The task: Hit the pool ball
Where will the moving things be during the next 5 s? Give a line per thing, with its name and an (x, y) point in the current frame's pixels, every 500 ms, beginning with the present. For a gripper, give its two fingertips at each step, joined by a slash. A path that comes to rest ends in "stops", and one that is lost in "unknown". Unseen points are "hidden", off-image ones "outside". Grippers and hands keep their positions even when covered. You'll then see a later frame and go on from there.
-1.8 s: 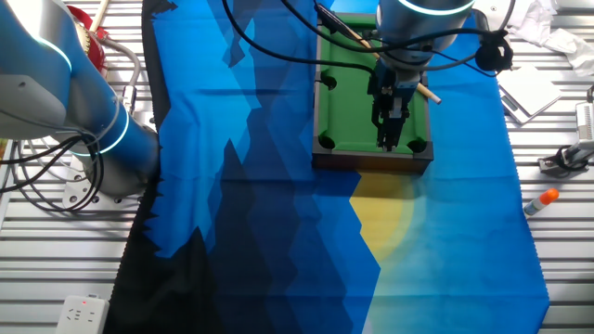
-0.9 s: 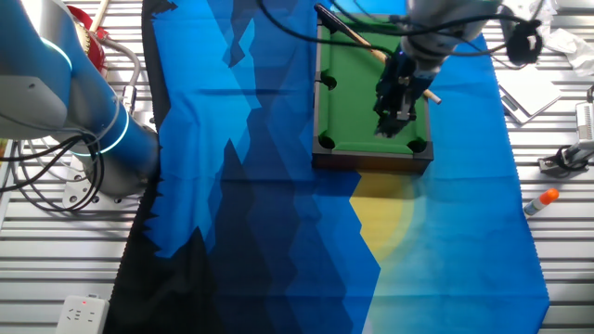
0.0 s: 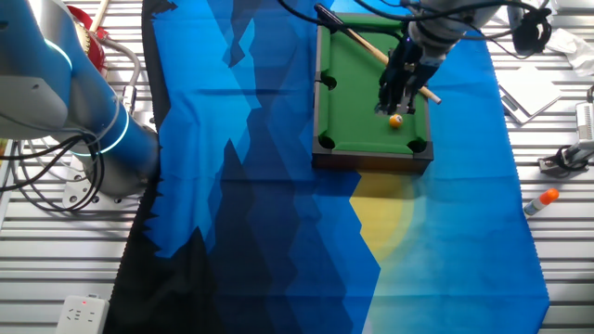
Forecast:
gripper: (379, 115)/(379, 115) (376, 117)/(376, 117) (371, 146)/(371, 146) (365, 133)/(365, 133) (370, 132)/(370, 132) (372, 132)/(372, 132) (371, 132)/(371, 132) (371, 132)/(371, 132) (383, 110)/(383, 110) (392, 81)/(392, 81) (395, 77)/(395, 77)

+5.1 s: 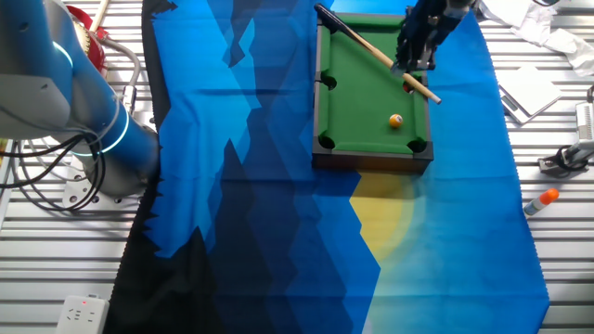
gripper: (393, 77)/(393, 77) (395, 76)/(395, 76) (396, 74)/(396, 74) (411, 47)/(411, 47) (409, 47)/(409, 47) (405, 49)/(405, 49) (400, 51)/(400, 51) (403, 49)/(403, 49) (401, 49)/(401, 49) (404, 28)/(404, 28) (402, 26)/(402, 26)

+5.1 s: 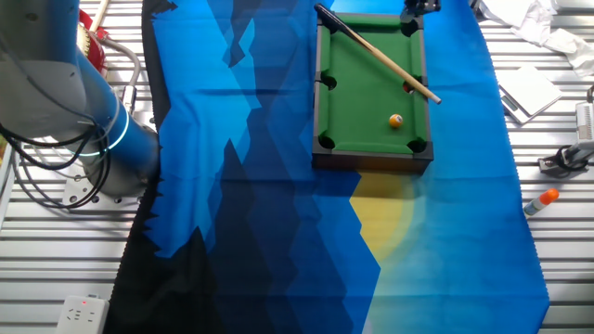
gripper: (403, 26)/(403, 26) (404, 29)/(404, 29) (409, 34)/(409, 34) (408, 38)/(405, 52) (402, 55)/(398, 72) (401, 56)/(399, 70) (396, 50)/(394, 64) (395, 30)/(394, 45) (397, 34)/(396, 48) (400, 45)/(397, 59) (399, 46)/(397, 60)

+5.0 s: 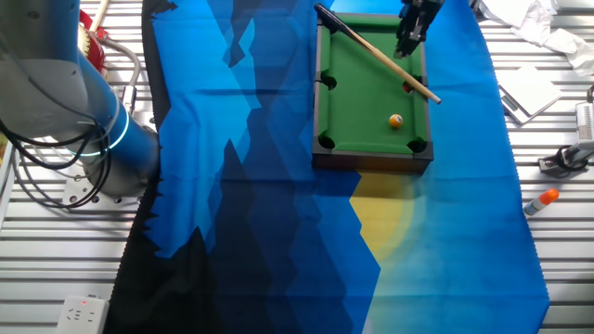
gripper: (399, 46)/(397, 60) (397, 44)/(397, 51) (397, 45)/(397, 45) (396, 46)/(396, 46) (396, 44)/(396, 44) (384, 33)/(384, 46) (386, 32)/(381, 52) (383, 49)/(380, 64) (382, 53)/(379, 66) (379, 54)/(376, 68) (373, 56)/(372, 64)

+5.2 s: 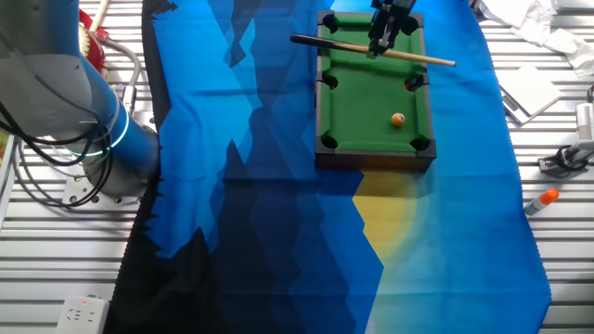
wooden pool cue with black handle: (371, 50) (365, 37) (359, 19) (355, 2) (355, 0) (355, 0) (355, 0) (356, 0) (356, 0) hidden hidden
gripper: (372, 56)/(371, 61) (364, 48)/(363, 52) (359, 23)/(358, 27) (355, 8)/(354, 12) (354, 6)/(354, 10) (353, 3)/(353, 8) outside/(351, 1) stops

